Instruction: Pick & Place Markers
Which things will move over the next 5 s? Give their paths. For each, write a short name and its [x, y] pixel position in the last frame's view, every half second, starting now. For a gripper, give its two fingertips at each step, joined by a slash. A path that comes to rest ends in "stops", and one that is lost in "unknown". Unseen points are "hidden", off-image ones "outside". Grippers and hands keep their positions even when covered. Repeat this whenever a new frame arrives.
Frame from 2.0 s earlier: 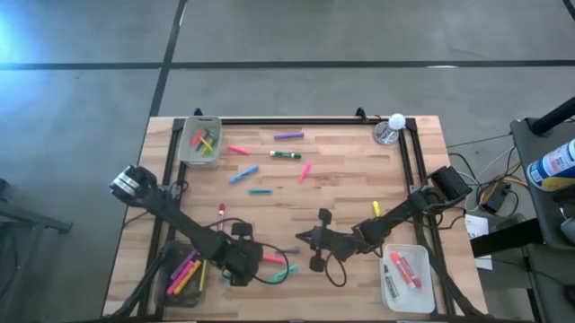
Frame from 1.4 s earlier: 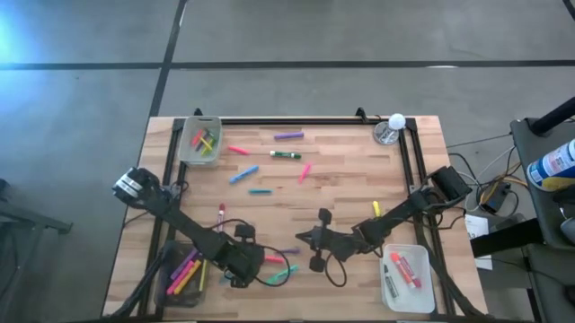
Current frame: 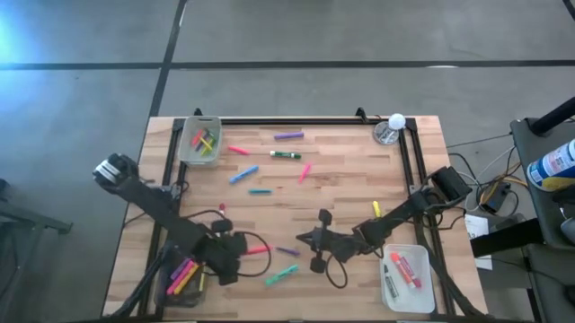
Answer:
pink highlighter: [255, 250] [217, 257] [192, 266] [193, 266] [195, 268] [197, 270] stops
short dark purple marker: [287, 251] [287, 251] [287, 251] [287, 251] [287, 251] [287, 251] [287, 251] [287, 251] [287, 251] [287, 244] [285, 235]
robot's left gripper: [240, 254]/[240, 257] [202, 267]/[204, 270] [176, 281]/[178, 284] [175, 281]/[177, 284] [175, 281]/[181, 288] [214, 257]/[216, 265] [261, 245]/[261, 247] [273, 223]/[273, 223] [266, 207]/[266, 207] [257, 208]/[257, 208] [258, 209]/[258, 209]
robot's right gripper: [297, 237]/[297, 237] [297, 238]/[297, 238] [297, 238]/[297, 238] [297, 238]/[297, 238] [297, 238]/[297, 238] [297, 238]/[297, 238] [297, 238]/[297, 238] [298, 238]/[298, 238] [296, 242]/[297, 238] [294, 259]/[295, 250] [293, 252]/[293, 250]

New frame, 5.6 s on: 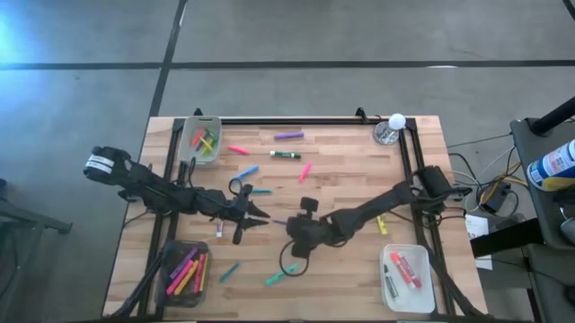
short dark purple marker: [284, 223] [279, 220] [279, 219] [256, 180] hidden hidden hidden [210, 133] stops
robot's left gripper: [270, 217]/[269, 222] [270, 214]/[270, 220] [270, 216]/[270, 218] [256, 184]/[257, 185] [209, 139]/[210, 140] [200, 138]/[202, 139] [205, 141]/[209, 144] [246, 173]/[247, 174] [251, 168]/[253, 171] [251, 165]/[255, 170] [250, 171]/[252, 174]
robot's right gripper: [289, 225]/[289, 223] [283, 222]/[284, 219] [283, 222]/[283, 219] [287, 221]/[289, 212] [287, 220]/[290, 211] [287, 221]/[290, 212] [289, 210]/[292, 203] [289, 201]/[289, 201] stops

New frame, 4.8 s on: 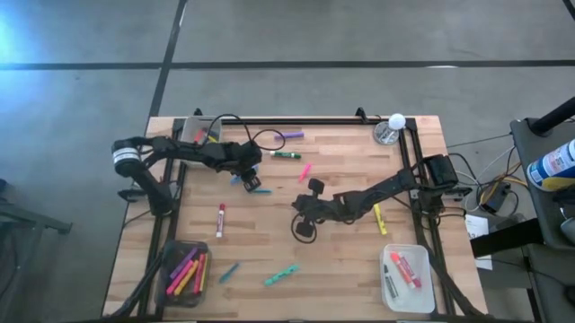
blue highlighter: [243, 174] [236, 182] hidden hidden [190, 277] stops
robot's left gripper: [250, 168]/[253, 173] [248, 169]/[249, 172] [220, 214]/[222, 217] [192, 258]/[194, 261] [190, 266]/[194, 271] [213, 258]/[214, 266] [247, 235]/[247, 238] [235, 253]/[236, 257] [236, 262]/[239, 270] [233, 260]/[236, 266] [234, 255]/[234, 255]
robot's right gripper: [292, 205]/[292, 204] [292, 204]/[292, 204] [293, 205]/[294, 204] [293, 205]/[294, 204] [295, 205]/[295, 205] [295, 205]/[295, 205] [296, 230]/[296, 230] [302, 243]/[302, 243] stops

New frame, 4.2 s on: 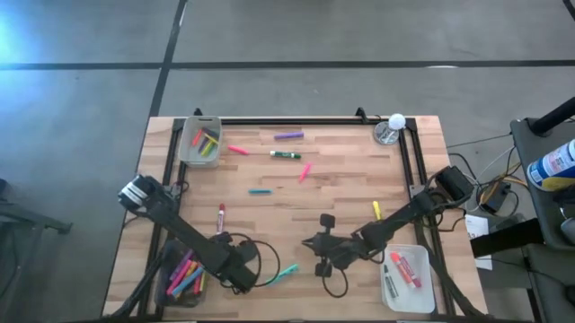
robot's left gripper: [235, 261]/[238, 269] [235, 262]/[236, 264] [236, 241]/[236, 241] [224, 260]/[227, 265] [222, 265]/[226, 271] [222, 269]/[224, 272] [230, 276]/[230, 281] [224, 285]/[221, 292] [226, 288]/[223, 294] [225, 287]/[224, 290] [244, 256]/[244, 257]

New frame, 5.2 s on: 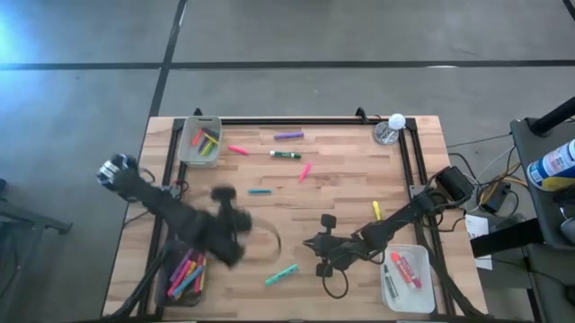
yellow highlighter: [379, 218] [379, 218] [379, 218] [379, 218] [379, 218] hidden [370, 217] [348, 215] [326, 213] [309, 210] [298, 207]
robot's left gripper: [245, 215]/[245, 215] [209, 134]/[209, 134] [205, 136]/[207, 137] [216, 136]/[219, 138] [247, 171]/[247, 171] [247, 176]/[247, 177] [248, 178]/[248, 178] [249, 176]/[249, 176] [252, 192]/[252, 192] [264, 200]/[263, 203] [285, 207]/[284, 214]
robot's right gripper: [304, 243]/[304, 243] [304, 243]/[304, 243] [304, 243]/[304, 243] [306, 239]/[306, 238] [346, 212]/[346, 211] [372, 211]/[372, 211] [375, 208]/[381, 205] [368, 209]/[370, 207] [323, 204]/[324, 201] [295, 204]/[295, 201] [283, 204]/[283, 200]

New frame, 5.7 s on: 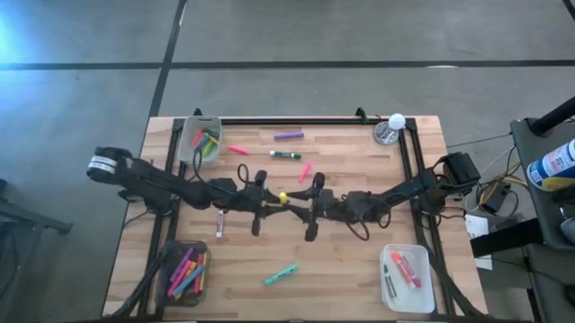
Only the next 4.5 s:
yellow highlighter: [284, 203] [242, 229] [200, 260] [185, 269] stops
robot's left gripper: [289, 203]/[289, 206] [242, 228]/[242, 231] [195, 270]/[196, 273] [175, 272]/[179, 278] [190, 263]/[193, 273] [237, 231]/[237, 231] [251, 201]/[251, 201] [254, 196]/[255, 199] [255, 184]/[257, 191] [255, 189]/[255, 196]
robot's right gripper: [284, 204]/[285, 195] [291, 205]/[294, 194] [293, 204]/[295, 197] [293, 205]/[296, 198] [294, 206]/[296, 200] [304, 211]/[305, 209] [312, 210]/[312, 210] stops

